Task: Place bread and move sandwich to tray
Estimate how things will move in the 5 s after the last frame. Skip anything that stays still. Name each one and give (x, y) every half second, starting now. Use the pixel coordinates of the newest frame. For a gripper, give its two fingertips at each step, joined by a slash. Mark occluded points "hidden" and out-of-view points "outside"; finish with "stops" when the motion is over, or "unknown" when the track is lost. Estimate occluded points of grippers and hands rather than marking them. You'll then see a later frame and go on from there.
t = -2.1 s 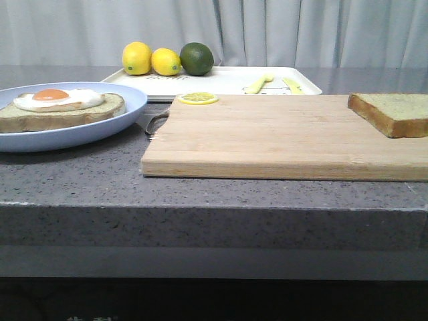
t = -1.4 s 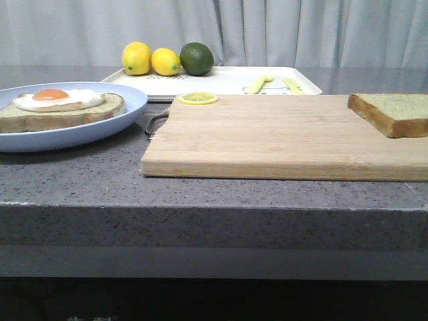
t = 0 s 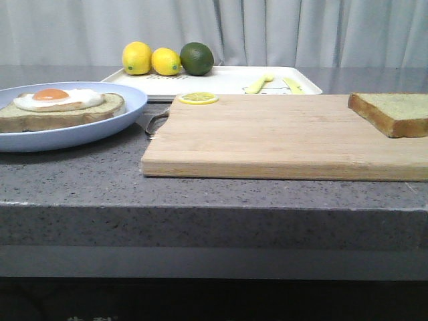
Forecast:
plain bread slice: (400, 114) (400, 114) (400, 114) (400, 114) (400, 114) (400, 114) (398, 103) (363, 46) (167, 17) (98, 27) (71, 51)

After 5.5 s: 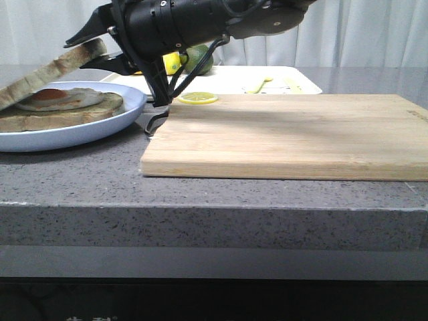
plain bread slice: (44, 76) (43, 76) (56, 84) (56, 86) (56, 86) (56, 86) (56, 86) (56, 86) (58, 85) (86, 48) (117, 30)
light blue plate: (59, 118) (59, 118) (59, 118) (59, 118) (59, 118) (59, 118) (59, 118) (59, 118) (61, 119) (84, 82) (112, 62)
bread slice with fried egg: (59, 111) (59, 111) (59, 111) (59, 111) (59, 111) (59, 111) (59, 111) (59, 111) (62, 111) (91, 76) (121, 56)
left gripper: outside outside outside outside outside outside outside outside outside (41, 39)/(32, 52) (55, 35)/(44, 49)
right gripper: (65, 45)/(80, 67) (69, 31)/(89, 60) outside outside outside outside outside outside outside outside outside

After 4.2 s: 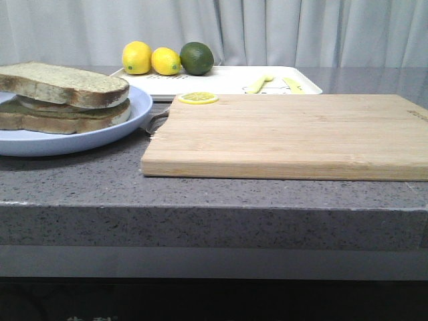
plain bread slice: (59, 84) (103, 25) (125, 34) (147, 44) (169, 54) (171, 56) stops
light blue plate: (62, 119) (98, 58) (121, 65) (143, 72) (165, 79) stops
bread slice with fried egg: (64, 112) (108, 53) (130, 59) (150, 66) (171, 73) stops
left gripper: outside (41, 39)/(32, 52) (64, 32)/(51, 47) (87, 26)/(70, 41) (111, 20)/(90, 36) outside outside outside outside outside outside

